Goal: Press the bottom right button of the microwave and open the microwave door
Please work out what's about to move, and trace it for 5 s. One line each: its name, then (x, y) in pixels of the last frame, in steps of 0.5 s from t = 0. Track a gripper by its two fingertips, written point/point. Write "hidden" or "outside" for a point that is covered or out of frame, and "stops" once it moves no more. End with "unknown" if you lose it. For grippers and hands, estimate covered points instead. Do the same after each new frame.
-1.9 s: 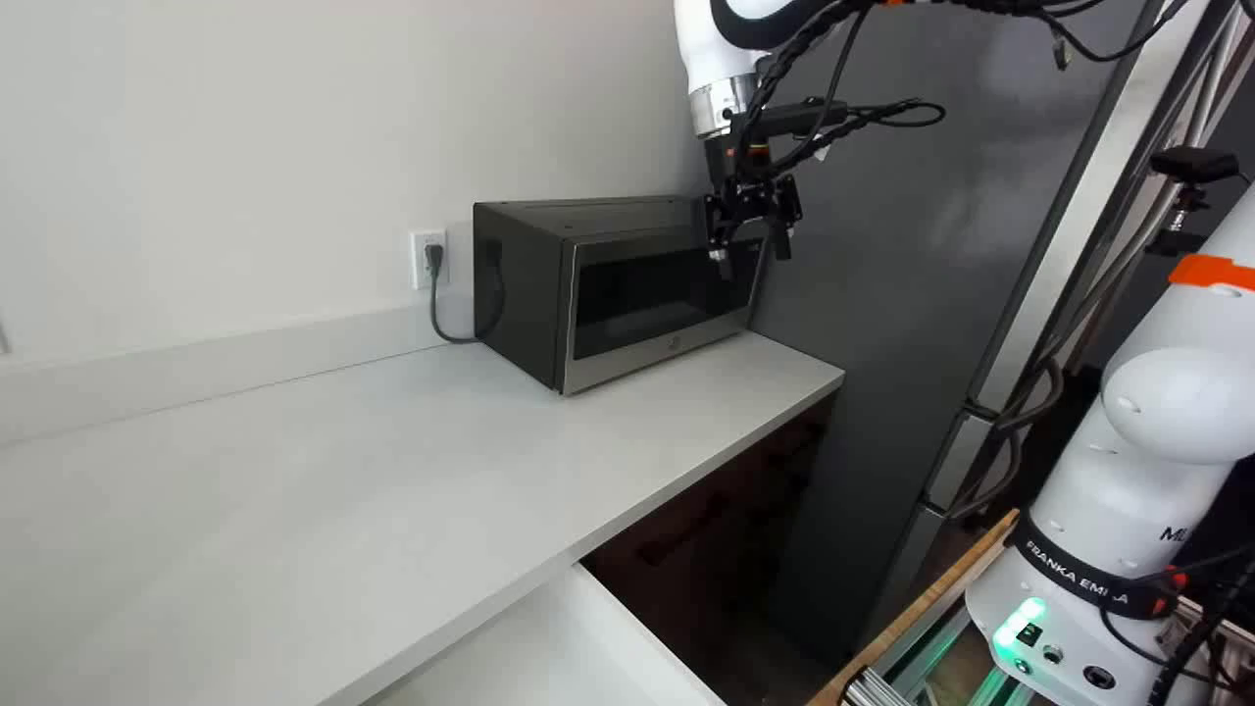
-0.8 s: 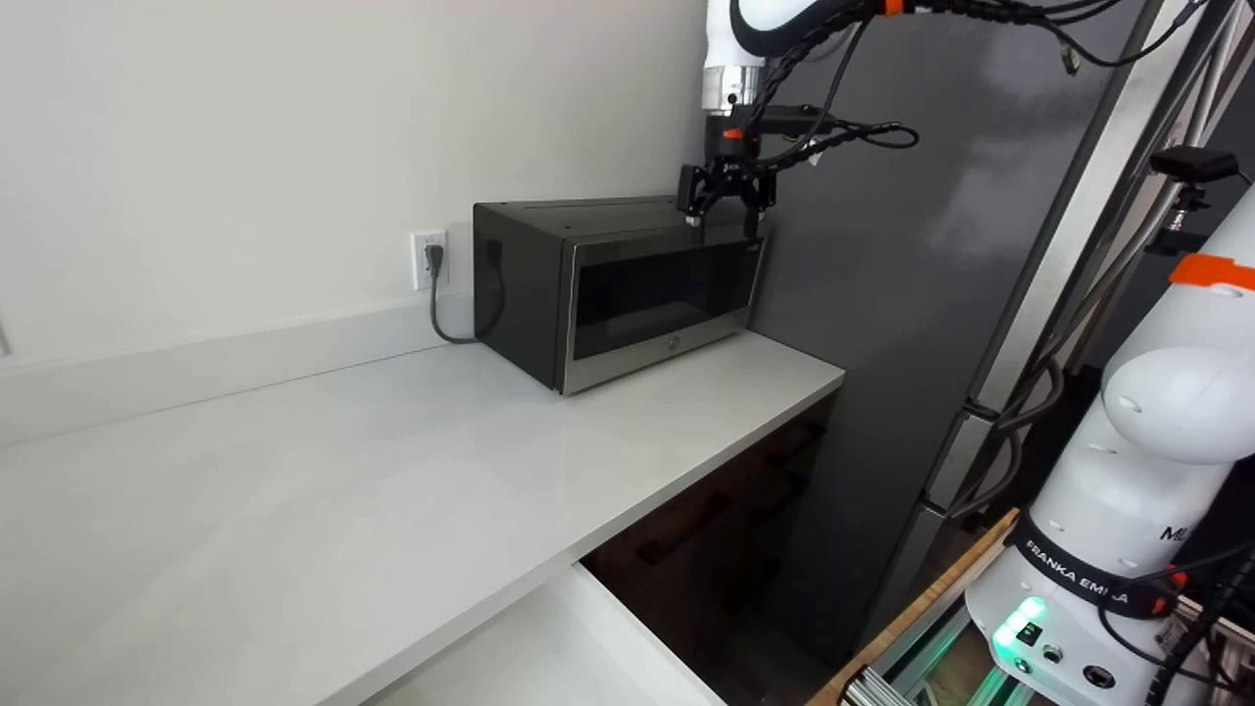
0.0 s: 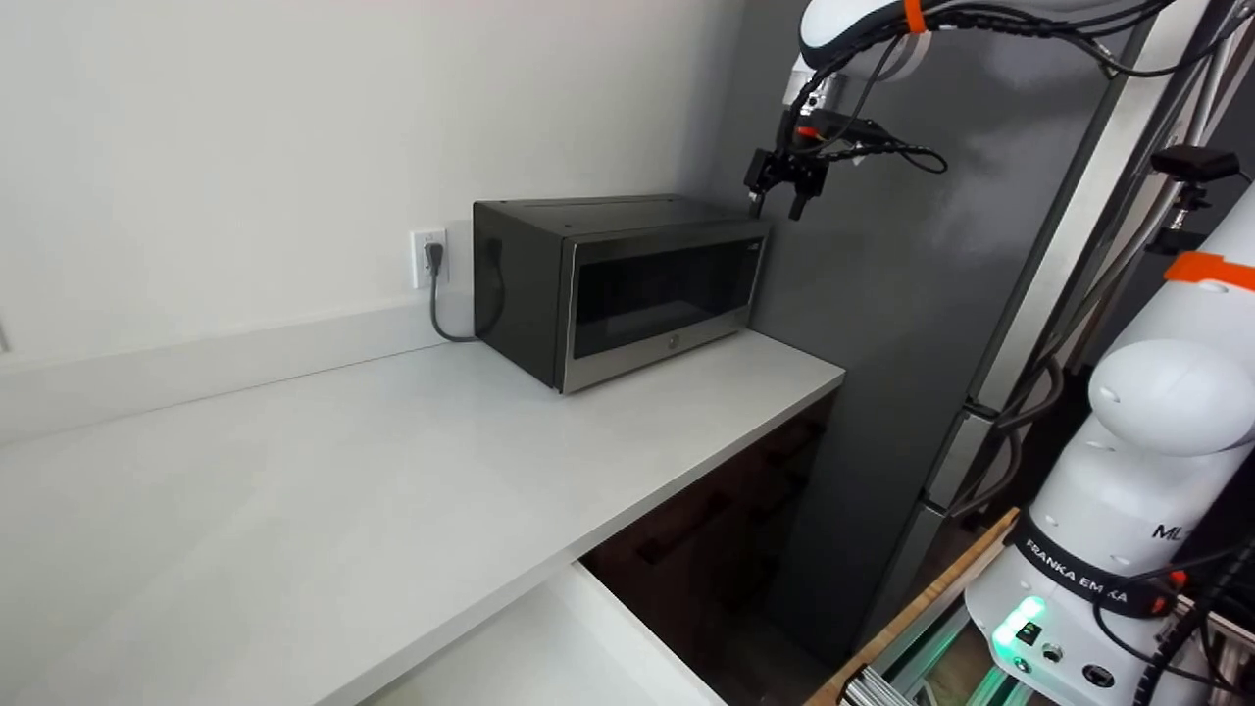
gripper: (792, 221)/(755, 219) (805, 246)/(767, 232) (823, 281)/(787, 259) (819, 278)/(783, 256) (797, 302)/(764, 276) (769, 307)/(757, 290) (765, 310)/(765, 310) (762, 316)/(762, 315) (757, 324)/(757, 323) (751, 324)/(751, 323) (746, 327)/(746, 327)

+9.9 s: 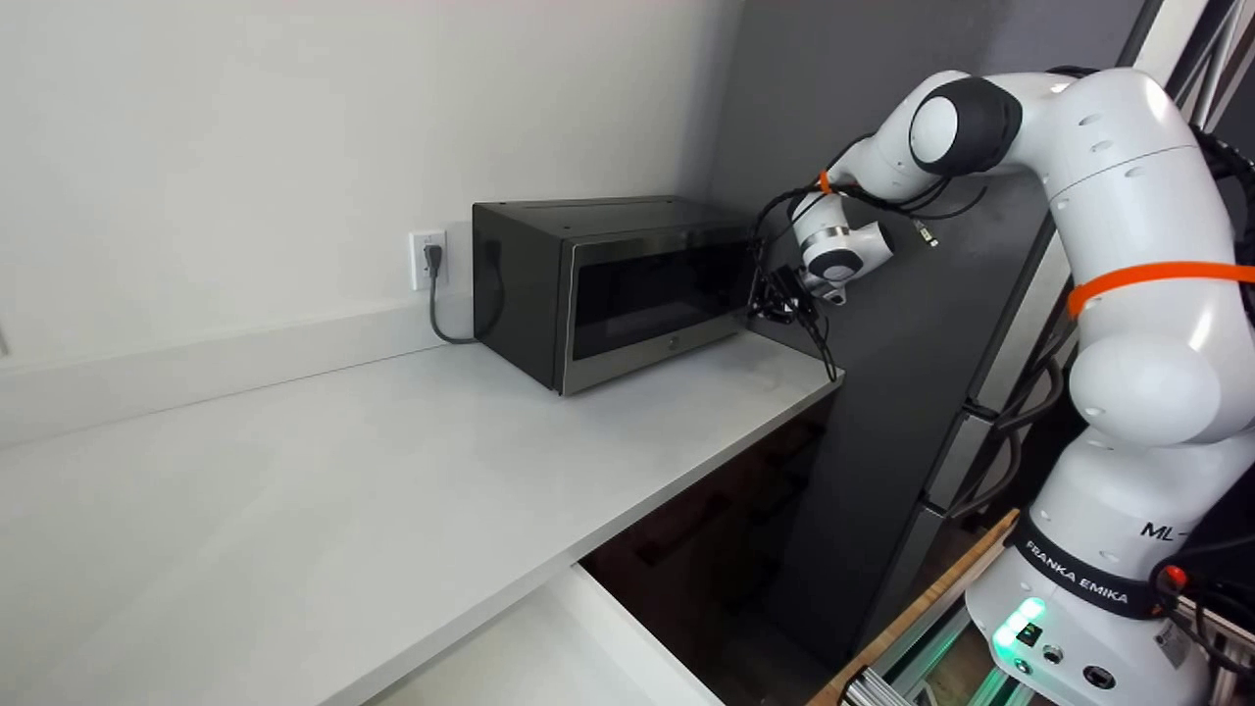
gripper: (749, 316)/(749, 316) (747, 321)/(747, 321) (740, 322)/(740, 322) (740, 325)/(740, 324) (739, 324)/(739, 324) (736, 324)/(736, 324) (730, 323)/(729, 322) (730, 323)/(730, 323) (751, 312)/(750, 312) (792, 321)/(787, 316) (849, 334)/(819, 322)

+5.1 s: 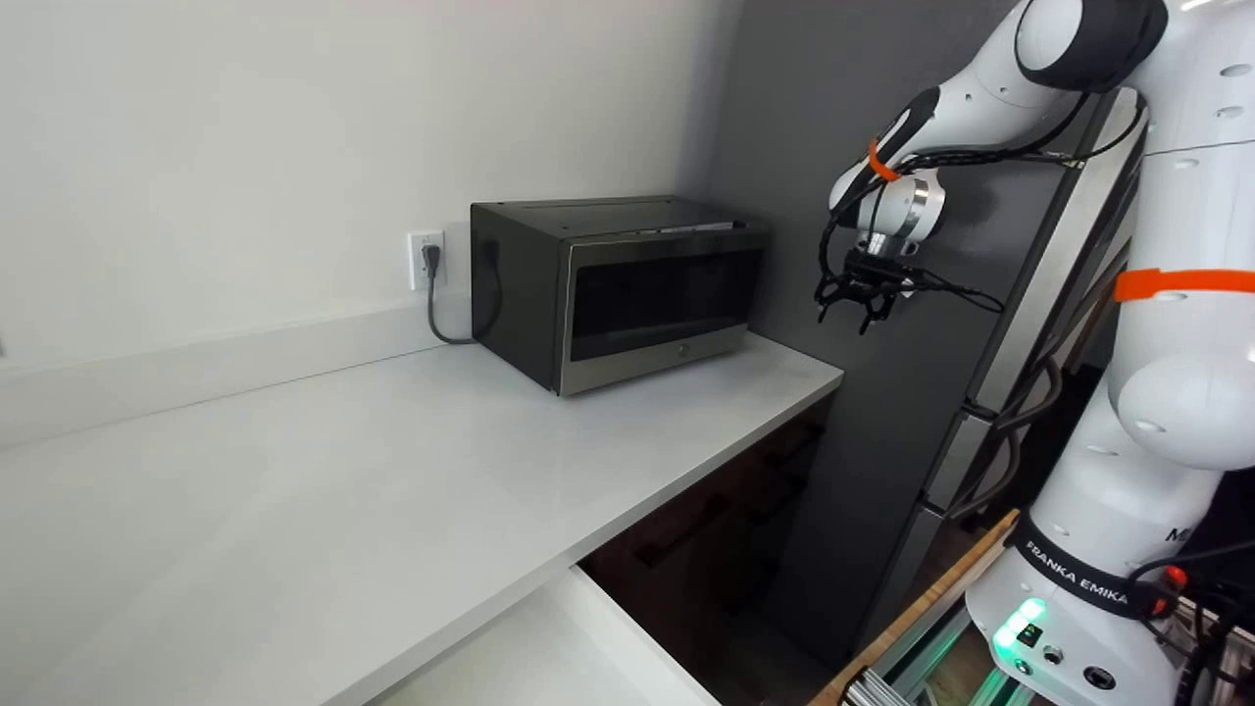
black and silver microwave door: (657, 306) (657, 306) (657, 306) (657, 306) (657, 306) (657, 306) (657, 306) (657, 306) (660, 308) (674, 314) (688, 320)
gripper: (859, 333)/(821, 323) (832, 284)/(791, 285) (771, 219)/(739, 218) (737, 187)/(728, 185) (732, 191)/(732, 191) (736, 210)/(736, 210) (737, 218)/(737, 218) (740, 228)/(740, 228) (749, 236)/(749, 236) (771, 253)/(771, 253) (791, 267)/(790, 267)

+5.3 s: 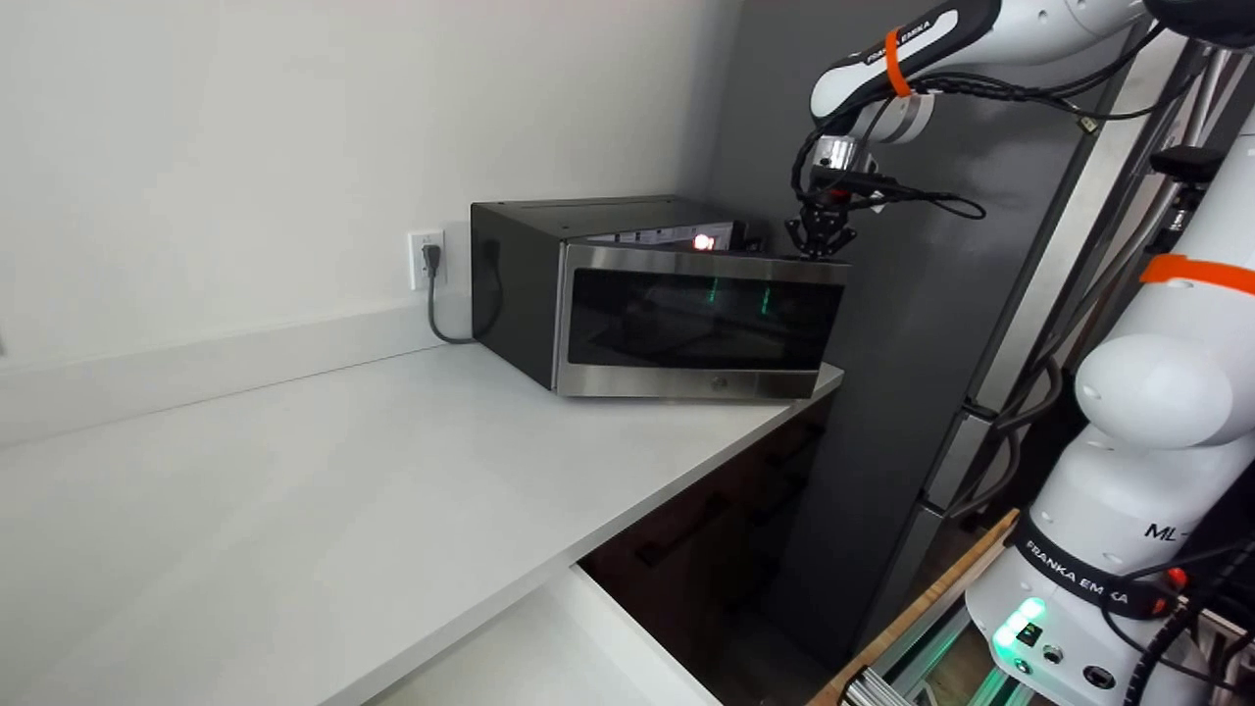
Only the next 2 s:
black and silver microwave door: (696, 324) (709, 344) (722, 365) (705, 392) (702, 396)
gripper: (810, 275)/(809, 275) (836, 283)/(836, 283) (840, 275)/(833, 274) (842, 281)/(820, 278) (831, 264)/(810, 265)

